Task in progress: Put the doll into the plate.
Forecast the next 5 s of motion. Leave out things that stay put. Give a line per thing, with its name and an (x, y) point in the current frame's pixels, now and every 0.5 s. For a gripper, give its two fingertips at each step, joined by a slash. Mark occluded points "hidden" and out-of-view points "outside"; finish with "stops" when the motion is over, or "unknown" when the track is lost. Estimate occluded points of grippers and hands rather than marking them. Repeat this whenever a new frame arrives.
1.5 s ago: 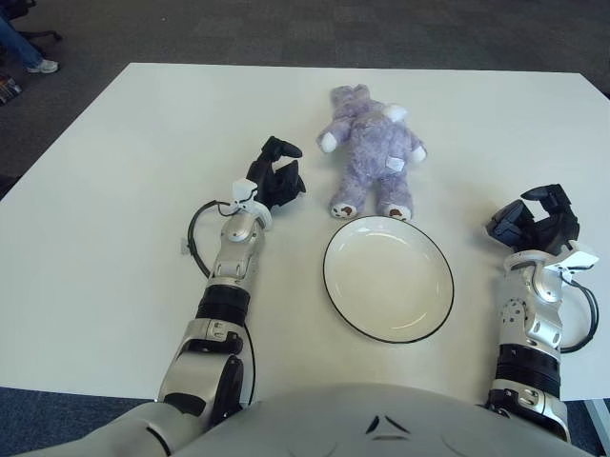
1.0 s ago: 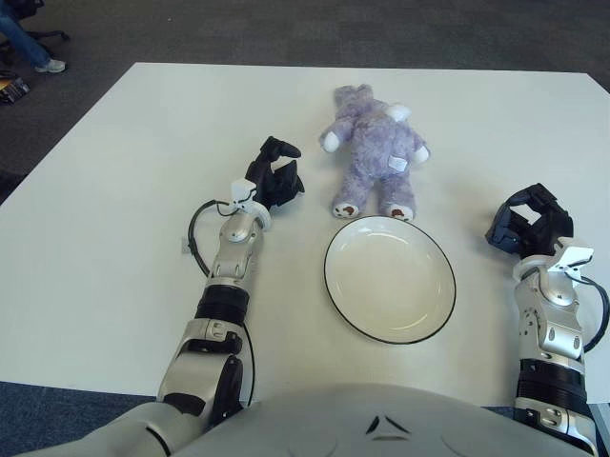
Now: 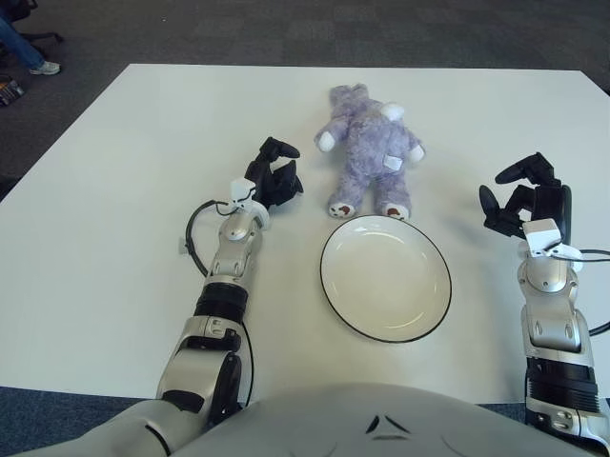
right gripper: (482, 186)/(496, 180) (472, 184)/(505, 153) (462, 182)/(515, 127) (447, 181)/(504, 104) (438, 187)/(478, 94) (439, 189)/(463, 88) (436, 184)/(456, 84) (433, 179)/(450, 81) (419, 177)/(434, 79) (406, 174)/(418, 76) (394, 175)/(401, 77)

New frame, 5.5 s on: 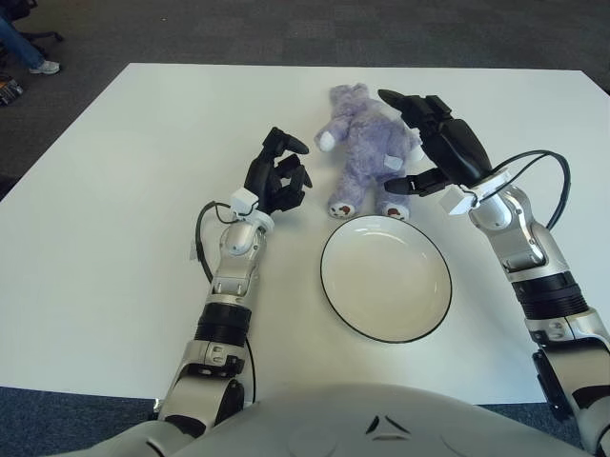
purple plush bunny doll: (372, 150) (372, 150) (371, 150) (368, 147) (363, 139) stops
right gripper: (384, 186)/(378, 91) (381, 192)/(367, 100) (379, 198)/(362, 110) (380, 195)/(366, 108) (385, 183)/(380, 96) (389, 171)/(393, 83) (391, 162)/(402, 73) (385, 161)/(394, 75) (376, 157)/(384, 70) (373, 159)/(380, 68) (371, 158)/(379, 69)

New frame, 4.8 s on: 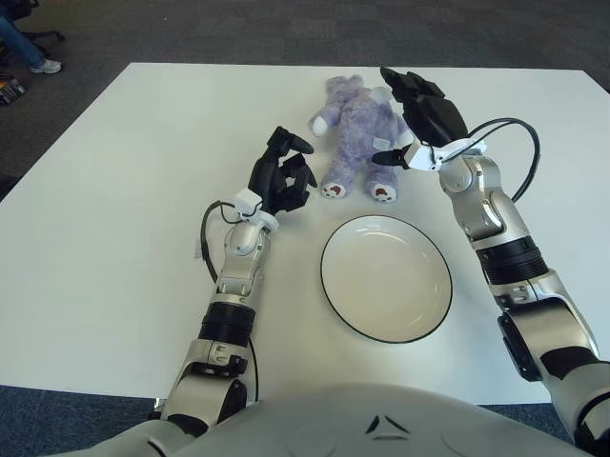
purple plush bunny doll: (361, 136) (361, 136) (361, 136) (361, 136) (358, 132) (356, 131) (355, 131) (355, 132) (355, 138) (365, 140) (379, 141)
right gripper: (372, 158)/(380, 68) (370, 159)/(376, 72) (365, 163)/(367, 79) (362, 168)/(364, 84) (362, 168)/(369, 91) (363, 165)/(372, 97) (365, 161)/(375, 102) (366, 158)/(377, 108) (368, 161)/(375, 114) (378, 162)/(387, 114) (391, 161)/(405, 113)

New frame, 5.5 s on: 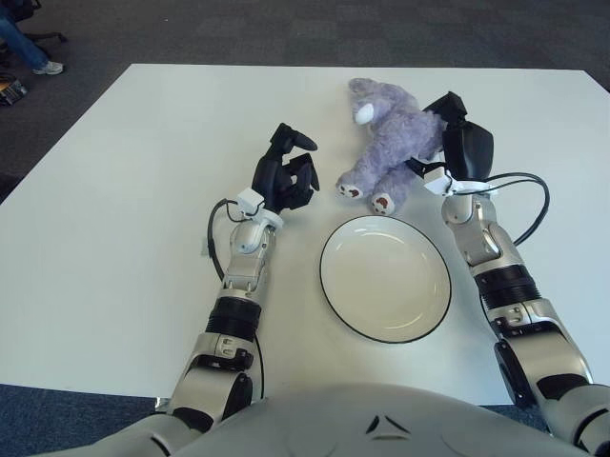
purple plush bunny doll: (393, 142) (403, 133) (413, 125) (424, 116) (425, 109) (426, 104) (427, 107) (420, 136) (418, 164) (418, 202) (417, 231)
right gripper: (405, 161)/(422, 111) (413, 151)/(438, 103) (421, 142)/(453, 95) (429, 133)/(465, 86) (433, 127)/(472, 75) (437, 123)/(479, 66) (442, 130)/(486, 64) (444, 156)/(483, 88) (447, 179)/(481, 111) (452, 214)/(479, 146) (454, 245)/(474, 175)

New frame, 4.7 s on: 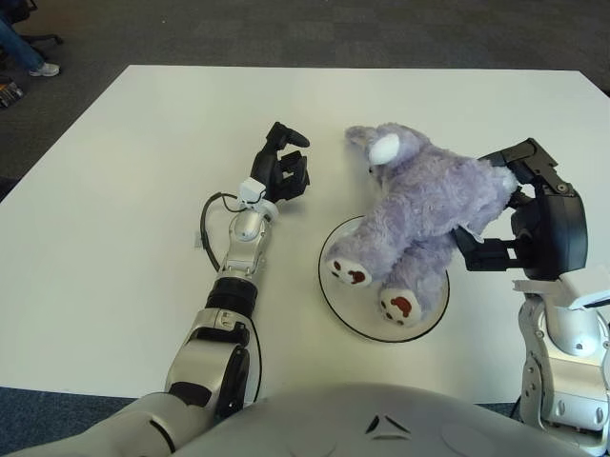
purple plush bunny doll: (418, 217) (416, 239) (416, 251) (421, 255) (422, 256) (414, 260) (404, 263) stops
right gripper: (454, 228)/(478, 160) (455, 254)/(472, 182) (456, 268)/(471, 191) (462, 275)/(474, 198) (463, 280)/(473, 200) (459, 287)/(466, 200) (464, 302)/(453, 199) (482, 294)/(441, 182) (517, 271)/(482, 149) (562, 247)/(555, 112) (579, 240)/(585, 97)

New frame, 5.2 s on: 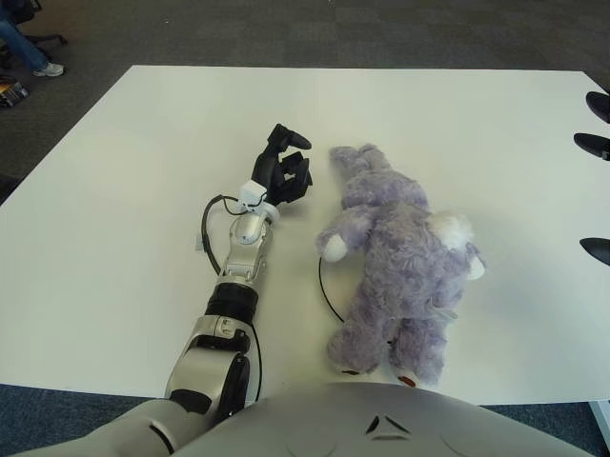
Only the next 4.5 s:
right gripper: (579, 242)/(586, 96) (578, 237)/(588, 93) (577, 232)/(589, 89) (544, 168)/(550, 141) (525, 167)/(520, 164) (519, 174)/(515, 171) (505, 177)/(502, 175) (496, 175)/(493, 172) (487, 177)/(487, 172) (482, 178)/(483, 172)

